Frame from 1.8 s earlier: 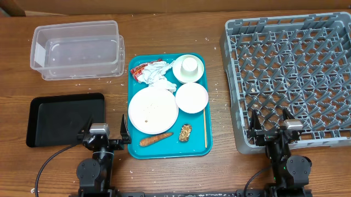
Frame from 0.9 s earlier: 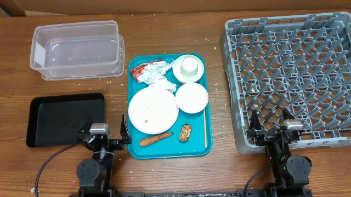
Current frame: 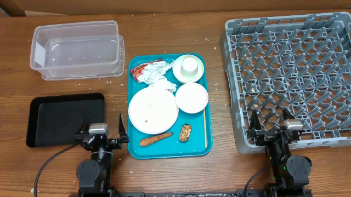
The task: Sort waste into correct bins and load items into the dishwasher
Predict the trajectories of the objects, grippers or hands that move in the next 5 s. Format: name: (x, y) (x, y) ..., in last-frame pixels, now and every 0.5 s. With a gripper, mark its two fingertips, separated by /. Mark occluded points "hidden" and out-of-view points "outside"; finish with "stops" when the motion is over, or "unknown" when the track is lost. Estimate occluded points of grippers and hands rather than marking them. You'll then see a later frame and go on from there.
robot's left gripper: (89, 116)/(119, 115) (93, 107)/(126, 111) (83, 108)/(118, 114) (95, 64)/(129, 75) (137, 31)/(156, 46) (147, 62)/(171, 66) (136, 71)/(162, 72) (139, 75)/(163, 78) (144, 73)/(167, 80) (143, 72)/(164, 78) (145, 71)/(164, 76)

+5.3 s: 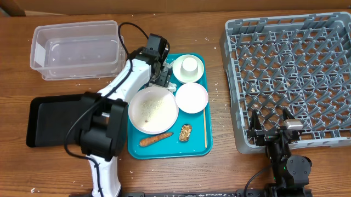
large crumpled white napkin: (155, 72) (158, 71) (161, 65) (157, 43) (117, 28) hidden (54, 55) stops
small crumpled white napkin: (163, 85) (162, 84) (161, 82) (156, 63) (114, 38) (85, 53) stops
red wrapper: hidden hidden hidden (143, 71) (143, 71) (143, 71) (143, 71) (143, 71) (143, 71) (142, 72) (128, 59)
robot's left gripper: (145, 74)/(165, 79) (151, 80)/(158, 82) (156, 74)/(157, 74) (156, 50)/(156, 50) (92, 20)/(92, 20) (54, 37)/(81, 24) (103, 44)/(129, 39) (133, 52)/(156, 61) (134, 55)/(154, 68) (140, 65)/(153, 74) (146, 61)/(146, 61)

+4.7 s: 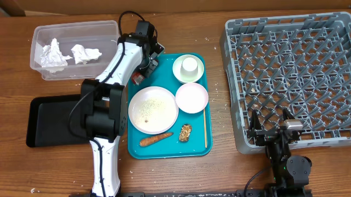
red wrapper: (141, 73) (118, 49) (100, 37) (102, 49) stops
robot's left gripper: (141, 67)/(148, 72) (142, 41)/(142, 41) (68, 23)/(84, 21) (83, 41)/(109, 34) (144, 44)/(166, 46) (160, 66)/(185, 74) (136, 73)/(162, 76) (141, 85)/(160, 90) (146, 88)/(165, 91) (144, 72)/(166, 73) (105, 37)/(132, 32)

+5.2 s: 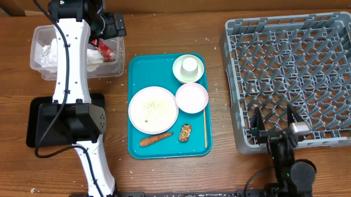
robot's right gripper: (256, 107)/(287, 104) (269, 127)/(308, 113) (281, 93)/(325, 75) (213, 15)/(237, 3) (179, 51)/(198, 45) (173, 55)/(198, 54) (180, 64)/(204, 66) (180, 64)/(203, 66) (179, 66)/(199, 67) (180, 65)/(199, 66) (182, 65)/(198, 66)

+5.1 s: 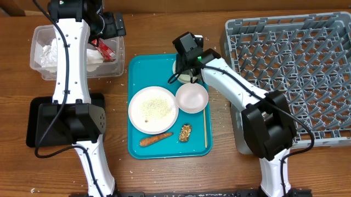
white cup: hidden hidden (347, 59) (341, 81) (339, 86) stops
pale greenish-white bowl: (188, 69) (188, 69) (188, 69) (188, 69) (188, 69) (188, 69) hidden hidden hidden hidden (299, 24)
robot's right gripper: (182, 65)/(198, 65) (208, 36)/(226, 39) (349, 37)/outside outside (305, 42)/(323, 60) (187, 39)/(210, 41) (168, 72)/(187, 70) (172, 74)/(179, 73) (176, 56)/(176, 56) (261, 8)/(261, 8) (320, 11)/(320, 11)

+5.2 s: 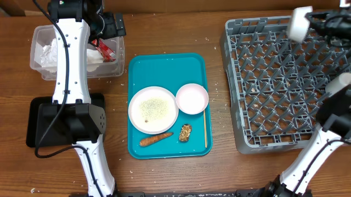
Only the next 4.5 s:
pale greenish-white bowl: (299, 24) (302, 34) (305, 44) (307, 50) stops
robot's right gripper: (304, 16)/(304, 16) (309, 22)/(309, 22) (338, 34)/(340, 40) (329, 20)/(334, 24) (309, 43)/(309, 43) (320, 47)/(321, 47) (309, 40)/(309, 40) (321, 47)/(321, 47) (306, 45)/(306, 45) (198, 62)/(223, 63)

